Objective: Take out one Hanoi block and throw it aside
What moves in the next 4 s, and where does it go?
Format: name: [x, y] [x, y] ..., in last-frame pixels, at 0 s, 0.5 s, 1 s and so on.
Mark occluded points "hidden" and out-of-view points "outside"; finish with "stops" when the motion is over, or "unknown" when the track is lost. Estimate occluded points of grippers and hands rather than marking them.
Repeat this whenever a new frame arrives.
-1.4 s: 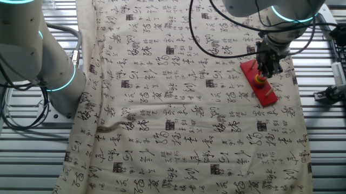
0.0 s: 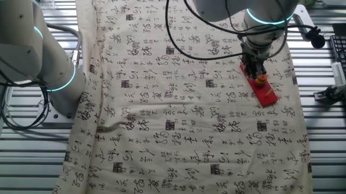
small red ring block: hidden [244, 73] [244, 73] [244, 73] [244, 73] [240, 77] [236, 80] stops

